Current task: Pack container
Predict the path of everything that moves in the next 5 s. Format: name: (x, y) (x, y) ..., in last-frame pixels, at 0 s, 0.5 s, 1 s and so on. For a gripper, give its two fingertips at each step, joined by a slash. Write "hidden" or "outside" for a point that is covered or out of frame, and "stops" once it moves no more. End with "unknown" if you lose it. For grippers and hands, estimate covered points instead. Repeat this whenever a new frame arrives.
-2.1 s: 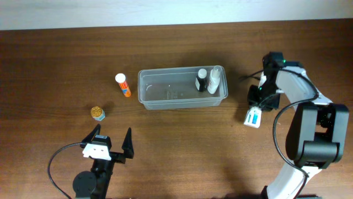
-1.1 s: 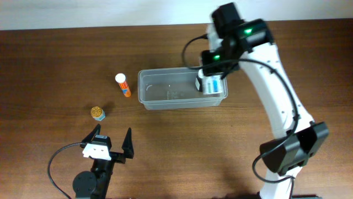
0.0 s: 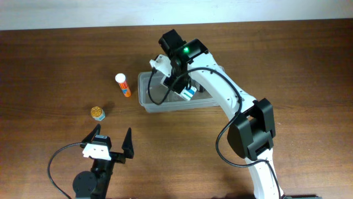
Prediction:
white Panadol box: (180, 88) (177, 92) (175, 96) (175, 96) (175, 96) (175, 96) (175, 96) (174, 95) (172, 95) stops
robot's right gripper: (172, 89)/(176, 82) (172, 91)/(175, 83) (171, 92)/(174, 79) (173, 86)/(178, 82) (178, 86)/(178, 86) (180, 94)/(180, 93) (181, 96)/(181, 96) (179, 97)/(179, 97) (176, 92)/(176, 92) (176, 90)/(176, 90) (173, 94)/(173, 94)

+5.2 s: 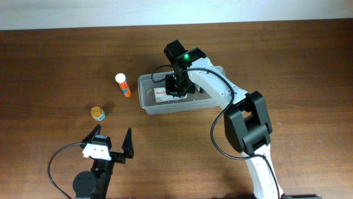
white Panadol box: (170, 93) (166, 92) (166, 92) (166, 88) (166, 84) stops
robot's left gripper: (100, 125)/(129, 129) (100, 125)/(129, 129) (100, 125)/(129, 129) (100, 125)/(129, 129) (100, 125)/(129, 129) (100, 125)/(129, 129) (100, 125)/(129, 129) (100, 125)/(129, 129) (100, 125)/(129, 129) (97, 126)/(125, 127) (89, 118)/(121, 122)
robot's right gripper: (174, 96)/(174, 96) (168, 93)/(168, 93) (169, 87)/(169, 87) (172, 80)/(172, 80) (178, 76)/(178, 76) (179, 77)/(179, 77) (205, 40)/(237, 42) (294, 58)/(324, 73) (300, 76)/(329, 93) stops

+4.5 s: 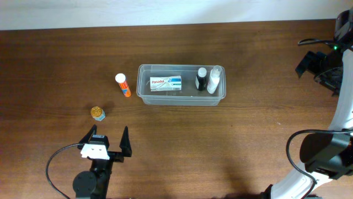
small jar with gold lid: (98, 113) hidden hidden (98, 113) (98, 113) (98, 113) (98, 113) (97, 113) (96, 114) (94, 114) (91, 110)
robot's left gripper: (97, 126)/(125, 127) (89, 118)/(121, 122) (83, 88)/(117, 93) (62, 94)/(94, 89) (70, 107)/(99, 100) (82, 114)/(108, 107) (82, 122)/(105, 114) (79, 118)/(102, 109) (84, 118)/(102, 111) (87, 117)/(99, 113) (89, 118)/(98, 115)

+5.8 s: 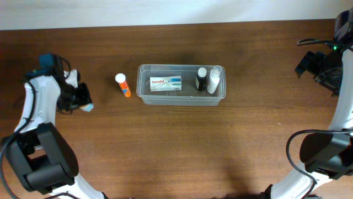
small jar with gold lid: (85, 104) (93, 55) (153, 58) (175, 72) (178, 84) (180, 93) (180, 94) (180, 94) stops
robot's left gripper: (82, 106)/(91, 103) (80, 56)/(90, 54) (155, 52)/(165, 55) (174, 76)/(183, 78) (182, 89)/(190, 91) (178, 91)/(186, 93) (177, 91)/(186, 93) (178, 93)/(186, 95) (177, 93)/(187, 95) (175, 89)/(189, 92) (147, 62)/(173, 63)

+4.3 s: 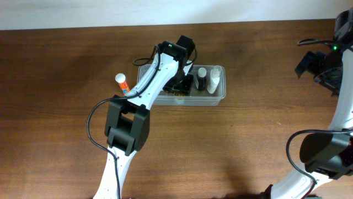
robot's left gripper: (176, 92)/(188, 95) (167, 70)/(187, 73) (120, 58)/(146, 56) (113, 60)/(139, 57) (108, 77)/(133, 72) (110, 80)/(135, 76) (111, 85)/(135, 81) (109, 86)/(134, 82) (110, 85)/(131, 82) (112, 84)/(128, 82) (113, 82)/(126, 80)

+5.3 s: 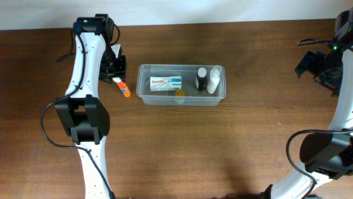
white Panadol box: (165, 83) (165, 83) (165, 83) (165, 83) (174, 82) stops
clear plastic container: (181, 85) (181, 85) (181, 85) (181, 85) (191, 85) stops
small jar with gold lid: (180, 97) (180, 97) (180, 97) (180, 97) (188, 97) stops
orange tube with white cap: (121, 86) (121, 86) (119, 87) (122, 74) (143, 60) (166, 52) (191, 56) (197, 69) (199, 77) (199, 79) (199, 80)
dark bottle with white cap: (201, 79) (201, 79) (201, 79) (201, 79) (209, 80) (212, 80) stops
white spray bottle: (214, 80) (214, 80) (214, 80) (214, 80) (223, 81) (227, 81) stops
robot's left gripper: (114, 83)/(125, 81) (115, 83)/(124, 81) (116, 83)/(123, 82) (118, 70)/(125, 69) (142, 57)/(150, 57) (151, 50)/(159, 51) (190, 53)/(198, 55) (193, 67)/(200, 69) (196, 74)/(203, 76) (195, 76)/(204, 79) (194, 72)/(209, 77)

